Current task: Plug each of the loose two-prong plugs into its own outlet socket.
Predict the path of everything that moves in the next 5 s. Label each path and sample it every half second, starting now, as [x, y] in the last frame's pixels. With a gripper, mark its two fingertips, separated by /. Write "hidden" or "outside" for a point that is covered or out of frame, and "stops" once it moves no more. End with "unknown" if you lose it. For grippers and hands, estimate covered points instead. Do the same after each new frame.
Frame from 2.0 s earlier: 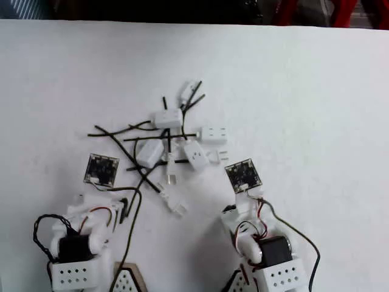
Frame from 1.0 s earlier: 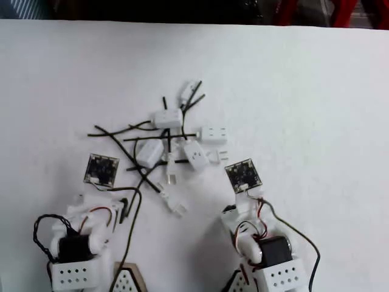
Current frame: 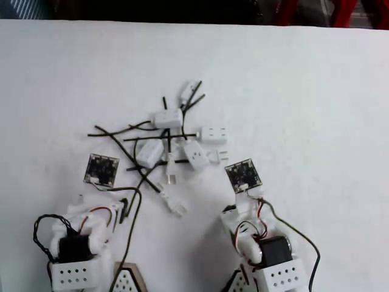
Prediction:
left gripper: [99, 214]/[121, 221] [92, 209]/[115, 215] [85, 205]/[109, 209] [78, 201]/[103, 204] [72, 202]/[97, 203] stops
right gripper: [226, 212]/[233, 208] [224, 205]/[234, 191] [221, 197]/[236, 173] [214, 193]/[231, 162] [187, 204]/[204, 177] [169, 210]/[186, 189] [168, 209]/[181, 195] [180, 202]/[189, 193] [226, 184]/[236, 179] [239, 185]/[249, 182] [234, 187]/[244, 183]

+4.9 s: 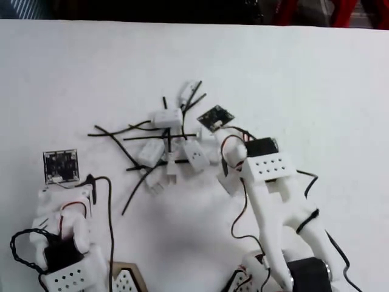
white two-prong plug with black cord: hidden hidden hidden [244, 191] [245, 192] [246, 193] [245, 194] [243, 196] [240, 198] [239, 199] [236, 200]
right gripper: [234, 187]/[244, 182] [232, 189]/[243, 184] [237, 188]/[247, 185] [238, 191]/[250, 187] [237, 194]/[255, 188] [237, 195]/[257, 189] [237, 196]/[257, 191] [237, 202]/[255, 195] [238, 207]/[252, 199] [238, 210]/[251, 203] [236, 212]/[247, 206]

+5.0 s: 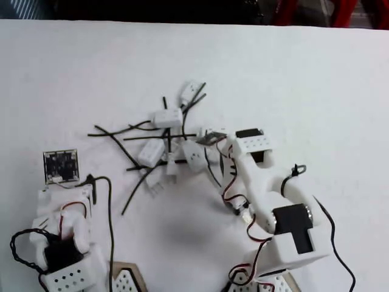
white two-prong plug with black cord: [236, 200] hidden [190, 158] [171, 170] [158, 186] [155, 193] [185, 165] [201, 152] [204, 150] [204, 150] [209, 149]
left gripper: [70, 203]/[95, 204] [70, 203]/[95, 204] [75, 201]/[100, 203] [73, 148]/[101, 149] [119, 137]/[147, 142] [150, 156]/[176, 171] [109, 144]/[138, 153] [134, 147]/[160, 157] [137, 152]/[161, 162] [135, 151]/[151, 159] [130, 167]/[144, 176]
right gripper: [236, 212]/[247, 206] [235, 193]/[244, 189] [192, 175]/[203, 168] [166, 176]/[177, 171] [152, 189]/[162, 182] [150, 195]/[160, 187] [180, 167]/[190, 162] [194, 153]/[205, 150] [197, 150]/[208, 147] [197, 150]/[208, 147] [202, 147]/[213, 145]

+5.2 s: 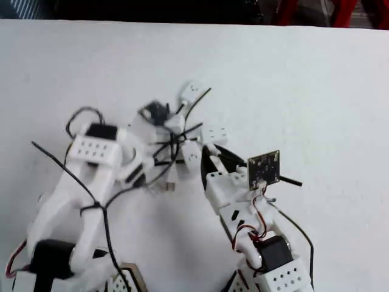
white two-prong plug with black cord: [212, 149] [200, 155] [184, 168] [147, 184] [126, 190] [126, 192] [124, 191] [124, 190] [123, 189] hidden hidden
left gripper: [128, 176]/[142, 185] [128, 192]/[142, 202] [98, 180]/[113, 182] [72, 182]/[87, 174] stops
right gripper: [205, 146]/[215, 144] [193, 154]/[204, 151] [178, 169]/[189, 165] [142, 187]/[152, 180] [121, 195]/[129, 187] [122, 196]/[131, 188] [121, 194]/[129, 186] [120, 193]/[129, 185] [122, 192]/[131, 184] [133, 192]/[141, 184] [137, 191]/[145, 183]

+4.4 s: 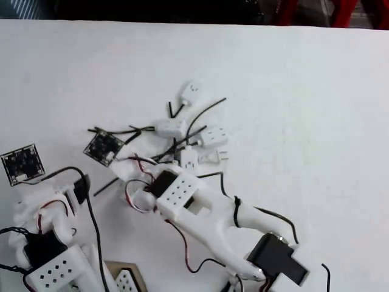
white two-prong plug with black cord: hidden hidden hidden hidden hidden hidden hidden hidden hidden [163, 110] [227, 67]
white two-prong plug with black cord: [176, 175] hidden hidden hidden hidden hidden hidden hidden hidden hidden [201, 155]
white two-prong plug with black cord: [215, 157] [215, 157] [215, 156] [215, 156] [219, 153] [221, 151] [222, 151] [222, 151] [222, 151] hidden [223, 151]
white two-prong plug with black cord: [167, 158] hidden hidden hidden hidden hidden hidden hidden hidden hidden [181, 150]
white outlet socket with black cord: [171, 128] [171, 127] [171, 126] [171, 125] [171, 121] [171, 119] [171, 118] [170, 117] [170, 117] hidden [171, 117]
white outlet socket with black cord: [213, 137] [214, 137] [214, 136] [215, 136] [217, 135] [220, 134] [220, 134] [221, 134] [222, 134] hidden [220, 134]
white outlet socket with black cord: [190, 162] [190, 161] [191, 160] [192, 159] [198, 152] [203, 147] [203, 147] [205, 149] [207, 151] hidden [205, 155]
right gripper: [132, 192]/[140, 184] [136, 192]/[144, 183] [141, 191]/[149, 182] [145, 190]/[153, 181] [158, 187]/[164, 177] [168, 184]/[174, 175] [169, 184]/[175, 175] [165, 179]/[172, 170] [160, 164]/[169, 156] [158, 114]/[170, 108] [222, 69]/[233, 66]

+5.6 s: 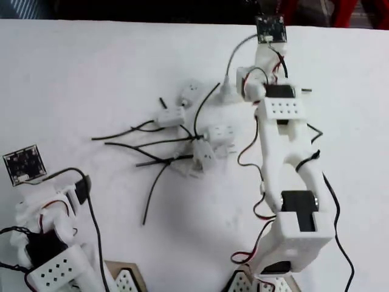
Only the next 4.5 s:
white outlet socket with black cord: [171, 117] [171, 117] [171, 117] [171, 117] [171, 122] [170, 130] [170, 135] stops
right gripper: [238, 90]/[255, 88] [220, 113]/[240, 108] [188, 138]/[208, 130] [180, 147]/[199, 138] [189, 159]/[206, 151] [207, 176]/[221, 169] [224, 193]/[236, 186] [232, 201]/[242, 195] [232, 202]/[241, 195] [230, 187]/[239, 180]

